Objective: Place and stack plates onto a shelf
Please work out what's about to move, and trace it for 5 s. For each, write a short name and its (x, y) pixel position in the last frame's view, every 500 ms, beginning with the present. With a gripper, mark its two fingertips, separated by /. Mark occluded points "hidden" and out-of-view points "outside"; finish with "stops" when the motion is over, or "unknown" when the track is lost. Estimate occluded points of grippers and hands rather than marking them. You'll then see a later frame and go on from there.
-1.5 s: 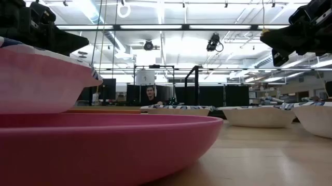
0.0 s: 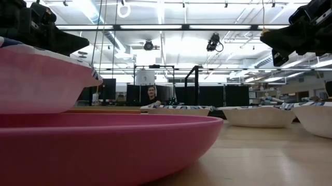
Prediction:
robot's right gripper: (262, 37)/(260, 40) (262, 34)/(260, 37) (261, 18)/(257, 25) (258, 18)/(254, 32) (252, 24)/(254, 34) (246, 35)/(252, 42) (239, 54)/(243, 61) (237, 79)/(239, 83) (232, 91)/(233, 95) (235, 102)/(234, 106) (239, 113)/(238, 117)

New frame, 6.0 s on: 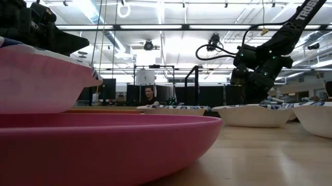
paper bowl with blue pattern: (253, 115) (252, 114) (260, 107) (236, 62) (198, 46) (162, 42) (151, 70) (154, 90) (159, 94) (161, 95) (160, 96)
robot's right gripper: (239, 115)/(239, 116) (241, 116)/(241, 116) (242, 101)/(242, 101) (221, 59)/(221, 59) (196, 31)/(196, 31) (165, 40)/(165, 40) (156, 67)/(156, 67) (159, 84)/(159, 84) (164, 88)/(164, 88) (163, 88)/(164, 88) (165, 89)/(166, 90)

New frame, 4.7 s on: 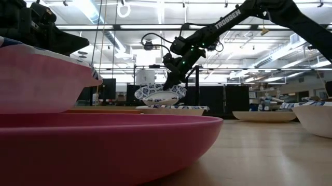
robot's left gripper: (89, 43)/(88, 42) (89, 43)/(88, 42) (89, 43)/(88, 42) (89, 43)/(88, 42) (89, 38)/(88, 36) (89, 36)/(88, 34) (87, 25)/(85, 23) (88, 26)/(86, 24) (80, 42)/(72, 36) (51, 80)/(34, 77) (50, 103)/(34, 105)
robot's right gripper: (164, 89)/(164, 89) (165, 89)/(166, 90) (165, 89)/(166, 90) (161, 80)/(163, 81) (164, 63)/(165, 64) (166, 39)/(166, 41) (183, 17)/(181, 22) (213, 18)/(212, 23) (227, 25)/(227, 31) (228, 32)/(228, 37) (228, 32)/(228, 37)

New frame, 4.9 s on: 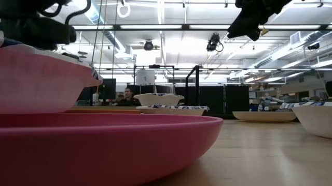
orange plate: (89, 118) (89, 118) (89, 118) (90, 109) (91, 93) (92, 78) (99, 75) (104, 76) (104, 80) (105, 81) (105, 88)
robot's left gripper: (48, 100)/(32, 101) (50, 112)/(33, 115) (48, 119)/(34, 121) (44, 119)/(43, 119) (48, 104)/(47, 104) (64, 67)/(64, 67) (87, 66)/(87, 66) (97, 73)/(97, 73) (100, 76)/(100, 76) (104, 77)/(104, 78) (106, 84)/(106, 84)

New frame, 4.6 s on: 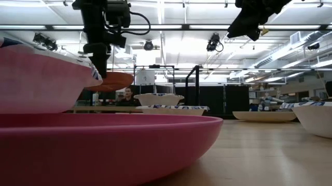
orange plate: (105, 82) (105, 90) (106, 98) (108, 100) stops
robot's left gripper: (106, 77)/(106, 77) (106, 87)/(106, 87) (106, 98)/(106, 98) (108, 98)/(108, 98) (109, 97)/(109, 99) (109, 97)/(109, 98) (111, 90)/(111, 91) (113, 71)/(113, 71) (88, 55)/(86, 50) (72, 40)/(68, 31) (65, 70)/(61, 65)
robot's right gripper: (228, 32)/(228, 37) (228, 31)/(228, 36) (228, 32)/(228, 36) (228, 31)/(228, 36) (228, 31)/(228, 36) (228, 31)/(228, 36) (227, 34)/(227, 38) (224, 27)/(222, 33) (219, 26)/(217, 33) (220, 36)/(217, 43) (218, 39)/(214, 46)

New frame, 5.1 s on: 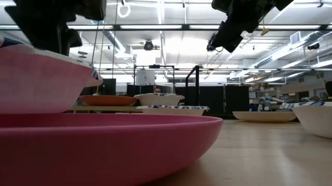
paper bowl with blue pattern: (23, 79) (28, 72) (30, 79) (29, 79) (29, 79) (30, 79) (30, 79) (32, 81) (35, 86) (38, 90) (69, 57)
pink plate: (80, 148) (80, 148) (80, 148) (80, 148) (80, 148) (80, 148) (80, 148) (78, 147) (75, 146) (72, 146) (72, 146)
robot's left gripper: (62, 77)/(57, 73) (60, 87)/(54, 85) (74, 84)/(70, 82) (73, 86)/(68, 84) (67, 86)/(61, 84) (70, 87)/(65, 84) (70, 87)/(63, 84) (67, 98)/(60, 97) (64, 97)/(63, 97) (66, 79)/(65, 79) (92, 48)/(92, 48)

